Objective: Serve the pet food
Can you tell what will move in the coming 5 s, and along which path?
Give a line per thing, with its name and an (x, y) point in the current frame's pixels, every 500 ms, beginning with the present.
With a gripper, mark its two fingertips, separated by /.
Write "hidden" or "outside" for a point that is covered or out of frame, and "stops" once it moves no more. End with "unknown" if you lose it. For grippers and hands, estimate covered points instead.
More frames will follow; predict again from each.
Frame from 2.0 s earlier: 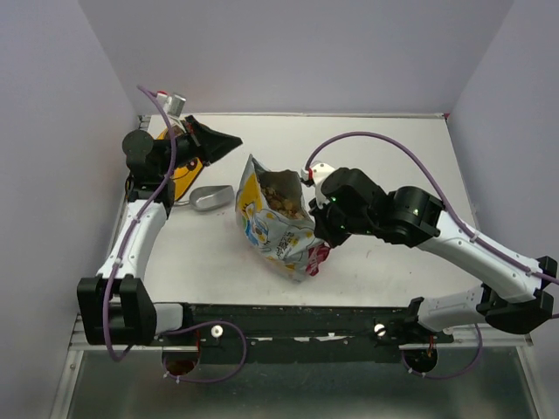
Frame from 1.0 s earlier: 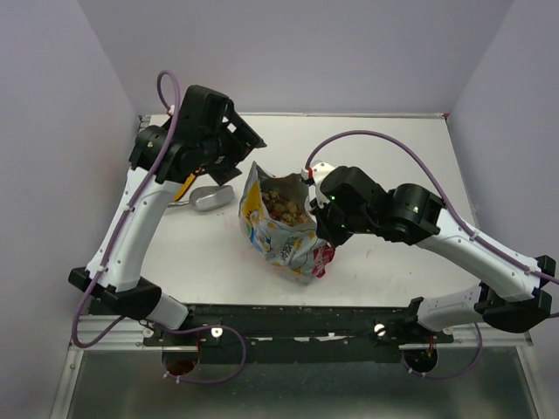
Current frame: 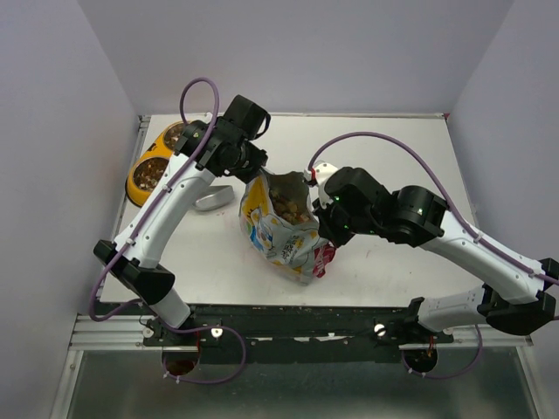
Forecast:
robot's left gripper: (256, 173)/(262, 165) (255, 164)/(255, 164) (241, 165)/(241, 165) (238, 165)/(238, 165) stops
robot's right gripper: (320, 232)/(321, 231) (323, 230)/(324, 229) (324, 234)/(325, 233) (291, 225)/(317, 203) (264, 208)/(284, 188) (273, 204)/(274, 202) (273, 220)/(283, 209) (281, 219)/(284, 216) (293, 226)/(299, 220) (298, 226)/(302, 222) (305, 229)/(311, 224)

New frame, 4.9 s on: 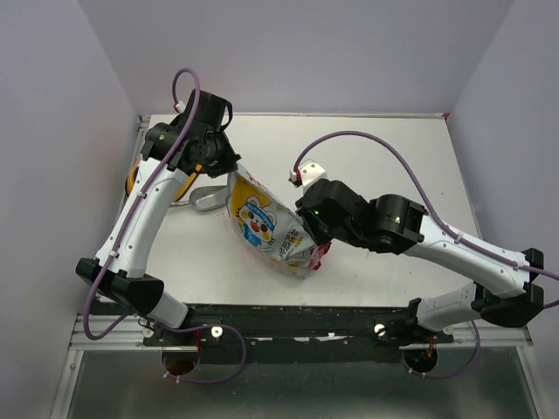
robot's right gripper: (304, 228)/(310, 224) (309, 228)/(311, 227) (329, 242)/(334, 239) (276, 219)/(303, 194) (263, 199)/(276, 183) (266, 196)/(267, 195) (264, 204)/(270, 196) (270, 203)/(272, 201) (283, 212)/(289, 205) (283, 210)/(286, 206) (243, 197)/(256, 182)

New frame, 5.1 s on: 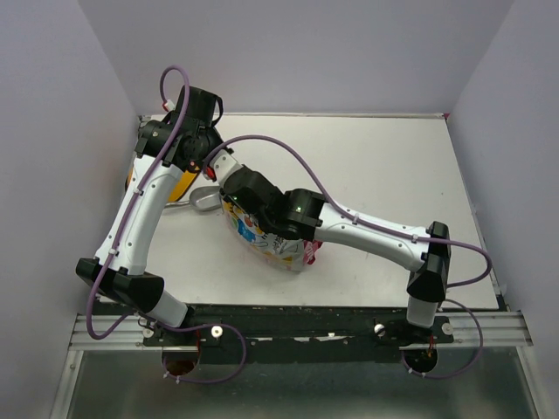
robot's left gripper: (228, 162)/(228, 162) (228, 162)/(228, 162) (228, 162)/(228, 162) (228, 162)/(228, 162) (228, 162)/(228, 162) (228, 162)/(228, 162) (229, 162)/(229, 162) (229, 161)/(229, 161) (231, 162)/(231, 162) (231, 162)/(231, 162) (223, 155)/(230, 149)
robot's right gripper: (244, 193)/(253, 183) (248, 188)/(249, 186) (244, 187)/(250, 179) (245, 182)/(246, 180) (256, 190)/(257, 188) (266, 197)/(273, 190) (274, 202)/(278, 197) (286, 204)/(287, 202) (298, 209)/(299, 208) (312, 215)/(313, 214) (321, 227)/(338, 213)

